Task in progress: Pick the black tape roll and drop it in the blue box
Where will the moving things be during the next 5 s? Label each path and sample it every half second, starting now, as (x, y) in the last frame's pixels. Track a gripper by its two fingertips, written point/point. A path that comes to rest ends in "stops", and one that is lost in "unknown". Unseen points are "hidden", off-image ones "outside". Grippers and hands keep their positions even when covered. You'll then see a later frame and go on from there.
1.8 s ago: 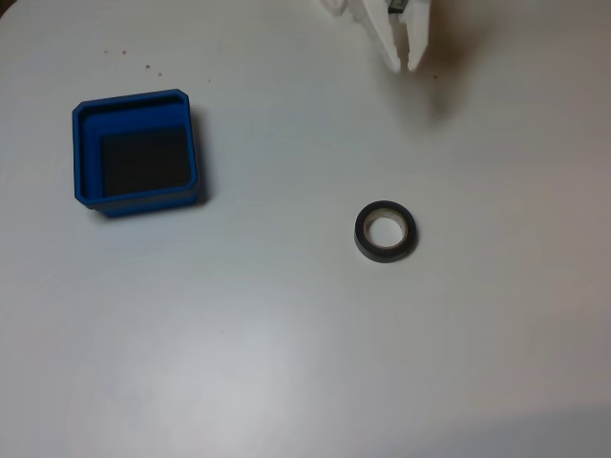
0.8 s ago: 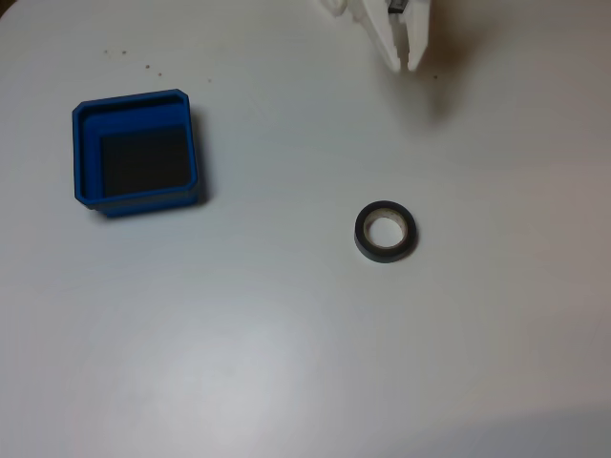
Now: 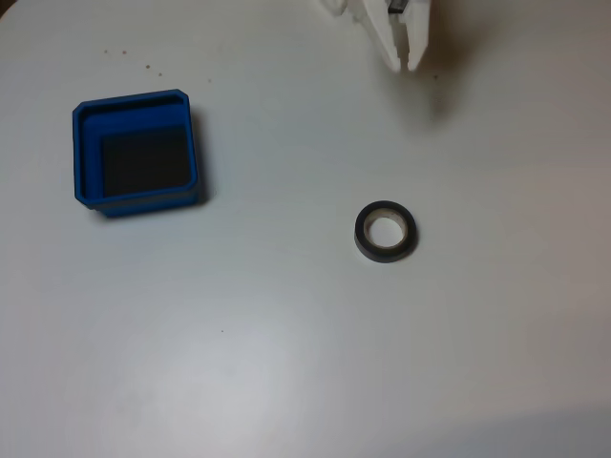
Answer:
white robot gripper: (397, 71)/(411, 70) (397, 71)/(411, 70) (397, 71)/(411, 70) (382, 117)/(396, 117) (367, 164)/(382, 163) (353, 190)/(369, 189) (352, 195)/(368, 194) (352, 206)/(368, 204) (361, 208)/(378, 207) (364, 210)/(382, 208) (364, 218)/(382, 216)

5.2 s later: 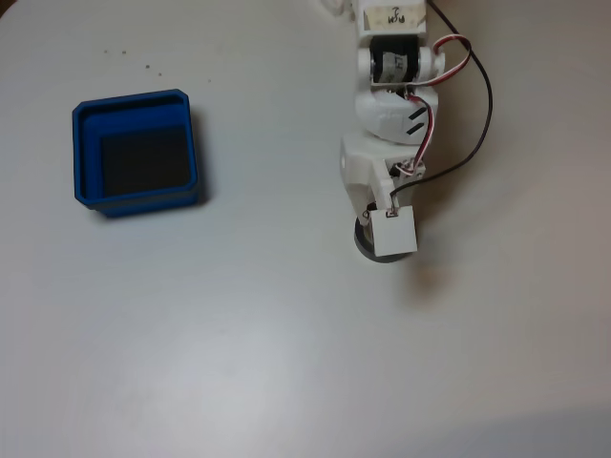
white robot gripper: (365, 224)/(383, 222) (354, 224)/(373, 223) (344, 223)/(368, 224) (345, 226)/(370, 227) (349, 226)/(374, 227) (356, 225)/(381, 226) (355, 225)/(380, 226) (356, 227)/(380, 227) (356, 227)/(381, 227) (354, 227)/(380, 227) (347, 226)/(376, 228)

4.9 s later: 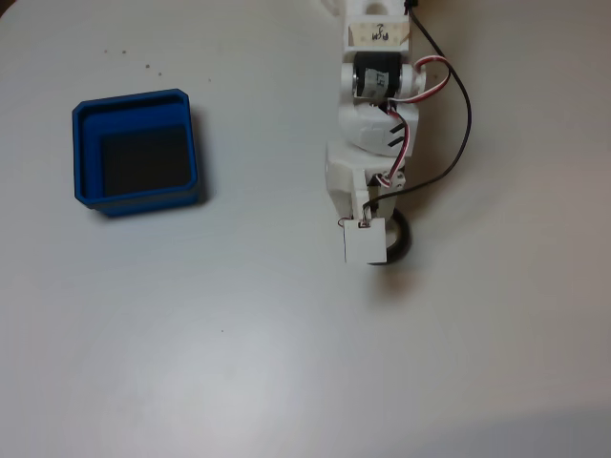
black tape roll: (380, 234) (380, 234) (380, 234) (380, 234) (380, 234) (380, 234) (380, 234) (377, 231) (374, 227) (360, 218) (303, 191)
white robot gripper: (347, 226)/(375, 228) (347, 226)/(377, 228) (344, 225)/(377, 227) (340, 224)/(378, 226) (336, 222)/(378, 225) (336, 226)/(377, 227) (336, 229)/(376, 230) (336, 229)/(369, 230) (337, 230)/(361, 230) (326, 223)/(343, 223) (269, 187)/(285, 191)

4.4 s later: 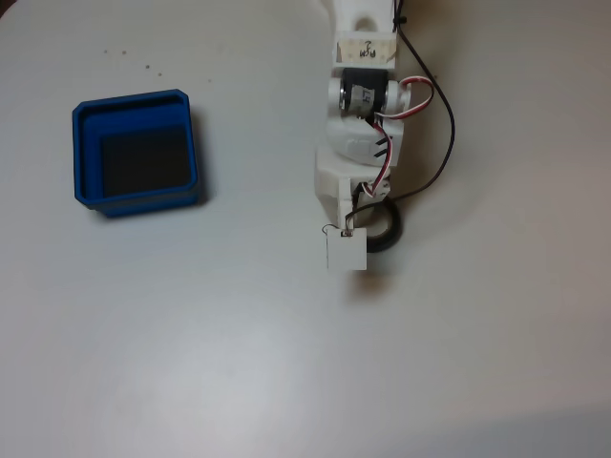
black tape roll: (371, 223) (314, 196) (257, 169) (197, 149) (132, 151) (116, 149) (127, 158) (131, 161) (135, 163) (139, 165) (142, 167)
white robot gripper: (337, 230)/(354, 229) (280, 195)/(296, 198) (224, 159)/(238, 166) (166, 130)/(179, 141) (107, 125)/(119, 137) (92, 123)/(103, 135) (103, 132)/(113, 143) (108, 136)/(117, 146) (111, 139)/(121, 150) (115, 142)/(125, 153) (114, 144)/(127, 156)

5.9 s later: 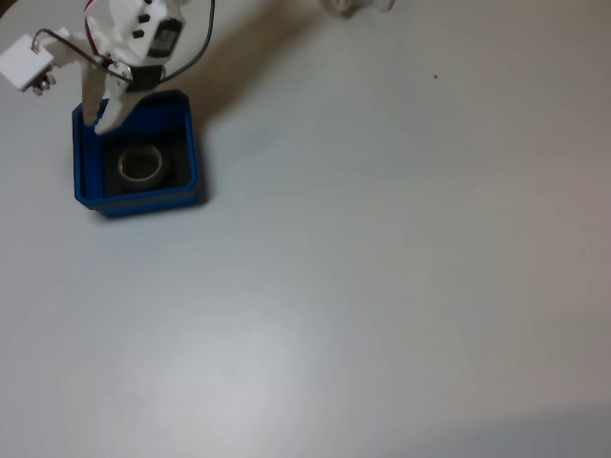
white robot gripper: (89, 124)/(98, 133) (149, 135)/(164, 142) (274, 170)/(294, 173) (376, 182)/(395, 181) (393, 163)/(410, 162) (383, 118)/(399, 117) (372, 99)/(388, 98) (365, 97)/(381, 96) (364, 100)/(380, 99) (371, 91)/(386, 91) (376, 84)/(390, 85)

